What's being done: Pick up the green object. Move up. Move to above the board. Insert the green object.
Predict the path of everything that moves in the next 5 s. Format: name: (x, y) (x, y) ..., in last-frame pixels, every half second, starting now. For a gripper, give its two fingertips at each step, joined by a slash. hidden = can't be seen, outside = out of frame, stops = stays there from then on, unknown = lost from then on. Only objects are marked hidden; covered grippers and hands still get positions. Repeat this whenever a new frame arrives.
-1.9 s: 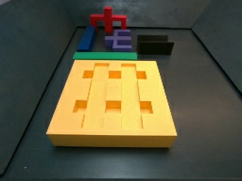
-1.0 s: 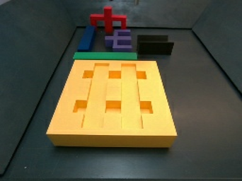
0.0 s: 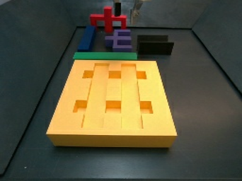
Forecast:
robot gripper: (118, 16)/(133, 24) (119, 22)/(131, 32) (119, 28)/(130, 39) (117, 35)/(121, 48) (112, 42)/(111, 56) (105, 48)/(103, 63) (102, 51)/(101, 67) (103, 55)/(101, 65) (103, 57)/(102, 64) stops

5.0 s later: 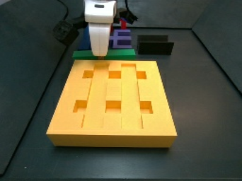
green rectangular bar: (104, 56) (104, 43) (101, 2) hidden hidden hidden hidden hidden hidden (113, 3) (111, 33)
robot gripper: (102, 57)/(101, 64) (101, 44)/(101, 50) (99, 4)/(97, 9) outside outside outside outside outside outside (99, 12)/(127, 13) (99, 39)/(125, 40)

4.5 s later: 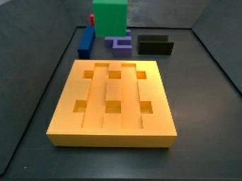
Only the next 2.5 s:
green rectangular bar: (113, 3) (111, 33) (108, 57) (105, 72) (101, 80) (98, 87)
robot gripper: (99, 12)/(127, 13) (99, 39)/(125, 40) (97, 61)/(120, 62) (95, 76)/(117, 77) (91, 82)/(113, 83) (87, 87)/(109, 88)

